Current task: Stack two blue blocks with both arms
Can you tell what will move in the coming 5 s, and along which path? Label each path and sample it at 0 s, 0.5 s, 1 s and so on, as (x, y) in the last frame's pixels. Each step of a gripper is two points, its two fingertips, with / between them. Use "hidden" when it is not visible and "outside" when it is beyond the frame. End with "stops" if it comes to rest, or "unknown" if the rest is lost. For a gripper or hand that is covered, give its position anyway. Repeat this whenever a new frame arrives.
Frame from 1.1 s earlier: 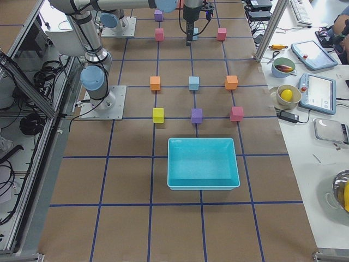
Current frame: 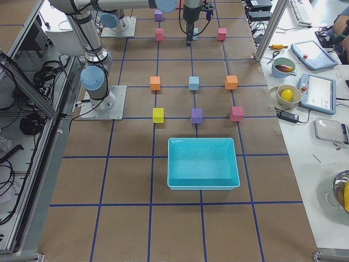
light blue block: (194, 83) (194, 83) (194, 83) (194, 83) (194, 83) (194, 83) (195, 81) (198, 78) (198, 66) (194, 58) (193, 55)
left gripper: (189, 46)/(189, 41) (194, 57)/(194, 52) (198, 68)/(198, 62) (202, 77)/(202, 71) (199, 82)/(199, 76) (196, 87)/(196, 80) (197, 85)/(197, 79) (199, 81)/(199, 76) (198, 68)/(198, 63) (195, 60)/(195, 56) (193, 57)/(193, 53)
right gripper: outside outside outside (195, 31)/(195, 26) (195, 33)/(195, 29) (195, 36)/(195, 31) (195, 36)/(195, 32) (195, 36)/(195, 32) (198, 30)/(198, 26) (201, 25)/(201, 21) (203, 23)/(203, 19)

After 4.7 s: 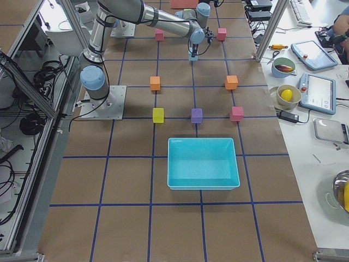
left gripper: (194, 57)/(194, 52) (193, 58)/(193, 53) (193, 59)/(193, 53) (195, 58)/(195, 52) (201, 54)/(201, 49) (199, 53)/(199, 48) (194, 53)/(194, 48) (190, 52)/(190, 47) (189, 53)/(189, 47) (189, 53)/(189, 47) (184, 53)/(184, 47)
right gripper: (203, 23)/(203, 19) (203, 22)/(203, 19) (203, 22)/(203, 18) (203, 23)/(203, 19) (202, 24)/(202, 20) (199, 31)/(199, 27) (196, 38)/(196, 34) (194, 45)/(194, 42) (194, 48)/(194, 44) (193, 49)/(193, 45) (189, 42)/(189, 37)

